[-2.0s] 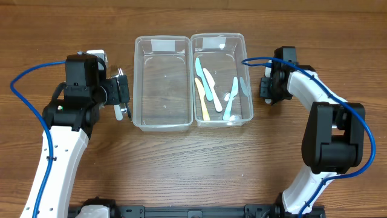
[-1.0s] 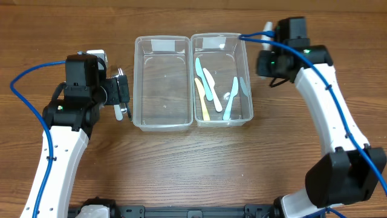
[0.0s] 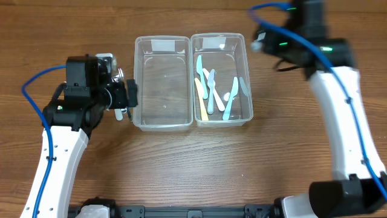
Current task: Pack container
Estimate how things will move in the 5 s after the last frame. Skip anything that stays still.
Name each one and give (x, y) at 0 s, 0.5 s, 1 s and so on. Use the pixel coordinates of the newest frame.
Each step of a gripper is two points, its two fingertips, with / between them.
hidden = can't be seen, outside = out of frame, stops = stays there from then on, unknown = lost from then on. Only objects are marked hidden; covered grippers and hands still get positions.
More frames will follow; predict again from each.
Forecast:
white plastic fork: hidden hidden hidden (93, 87) (93, 87) (93, 87) (93, 87) (93, 88) (92, 95) (95, 97) (113, 58)
metal fork: hidden hidden hidden hidden hidden hidden (85, 77) (85, 77) (88, 78) (94, 80) (94, 80)
pale blue plastic fork: (115, 99) (115, 99) (115, 99) (115, 99) (115, 99) (115, 99) (115, 99) (115, 99) (115, 106) (116, 121) (116, 121)
robot's left gripper: (106, 90)/(137, 88) (93, 111)/(120, 95) (91, 107)/(111, 93) (91, 101)/(102, 85) (94, 98)/(100, 84) (94, 94)/(97, 79) (91, 97)/(91, 83) (91, 92)/(90, 81) (92, 95)/(92, 95) (85, 102)/(85, 102) (100, 48)/(100, 48)
robot's right gripper: (261, 35)/(290, 44) (312, 49)/(338, 70) (311, 53)/(337, 74) (309, 60)/(335, 81) (307, 66)/(334, 86) (306, 70)/(333, 91) (305, 72)/(332, 92) (303, 71)/(329, 92) stops

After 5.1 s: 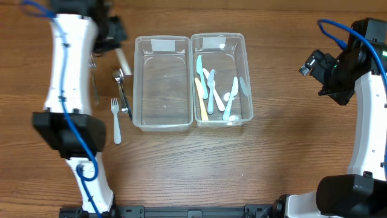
white plastic fork: (117, 50) (172, 77) stops
metal fork: (94, 80) (94, 80) hidden (94, 80) (94, 80) (94, 80) (94, 80) (94, 80) (93, 85) (90, 41) (148, 52)
robot's left gripper: (118, 46)/(119, 46) (155, 59)/(161, 59) (106, 61)/(136, 56) (70, 66)/(93, 56) (85, 86)/(105, 80) (92, 83)/(98, 81) (91, 79)/(98, 78) (90, 81)/(96, 79) (94, 88)/(94, 88) (92, 43)/(92, 43) (165, 48)/(165, 48)

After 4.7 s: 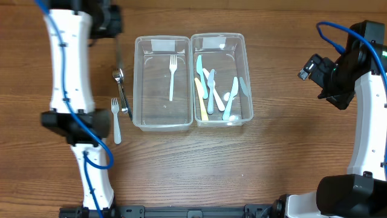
white plastic fork: (172, 77) (172, 77) (172, 77) (179, 76) stops
metal fork: (117, 39) (169, 61) (164, 77) (165, 81) stops
robot's left gripper: (121, 33)/(121, 33) (169, 57)/(169, 57) (163, 74)/(166, 74) (116, 49)/(139, 46) (107, 71)/(120, 68) (113, 82)/(125, 79) (115, 84)/(125, 82) (112, 79)/(118, 77) (112, 80)/(116, 79) (111, 78)/(114, 77) (108, 75)/(116, 73)

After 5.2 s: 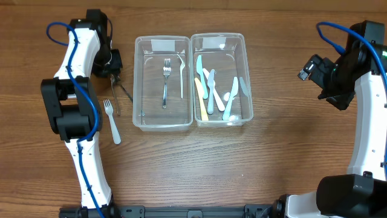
shiny wide-handled metal fork: (114, 91) (114, 91) (112, 88) (105, 80) (122, 70) (156, 83) (167, 94) stops
dark slim metal fork: (128, 94) (128, 94) (121, 97) (120, 99) (120, 100) hidden (120, 100) stops
robot's left gripper: (108, 76)/(116, 74) (112, 76)/(116, 75) (115, 74)/(115, 74) (111, 73)/(111, 73) (115, 50)/(116, 50) (169, 62)/(170, 62) (149, 68)/(167, 68) (85, 80)/(115, 76) (96, 110)/(117, 104) (103, 124)/(121, 118) (105, 122)/(120, 117)

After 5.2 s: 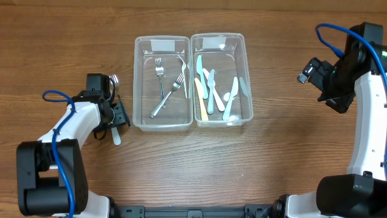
pale blue plastic fork: (112, 122) (114, 123) (112, 99) (126, 69) (150, 82) (154, 95) stops
dark slim metal fork: (120, 100) (120, 100) (120, 100) (120, 100) (120, 100) (120, 100) (120, 100) (120, 100) (119, 100) (120, 89) (145, 67)
robot's left gripper: (107, 125)/(121, 120) (114, 120)/(114, 120) (110, 112)/(111, 112) (129, 65)/(130, 65) (153, 80)/(155, 80) (110, 69)/(134, 65) (96, 93)/(112, 85) (112, 99)/(126, 92) (118, 99)/(119, 99) (114, 79)/(114, 79) (157, 52)/(157, 52)

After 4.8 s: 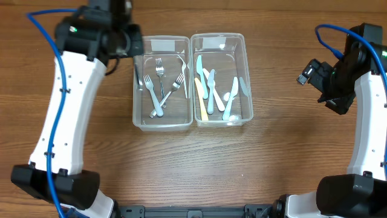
dark slim metal fork: (134, 56) (162, 83) (169, 92) (170, 93) stops
robot's left gripper: (133, 45)/(133, 45) (168, 71)/(169, 71) (145, 57)/(177, 57) (51, 38)/(102, 31) (20, 49)/(77, 39) stops
robot's right gripper: (299, 83)/(326, 103) (299, 84)/(326, 104) (303, 72)/(330, 91) (353, 19)/outside (364, 20)/outside (351, 28)/outside outside outside (325, 63)/(364, 71) (284, 107)/(315, 109) (264, 126)/(292, 122)

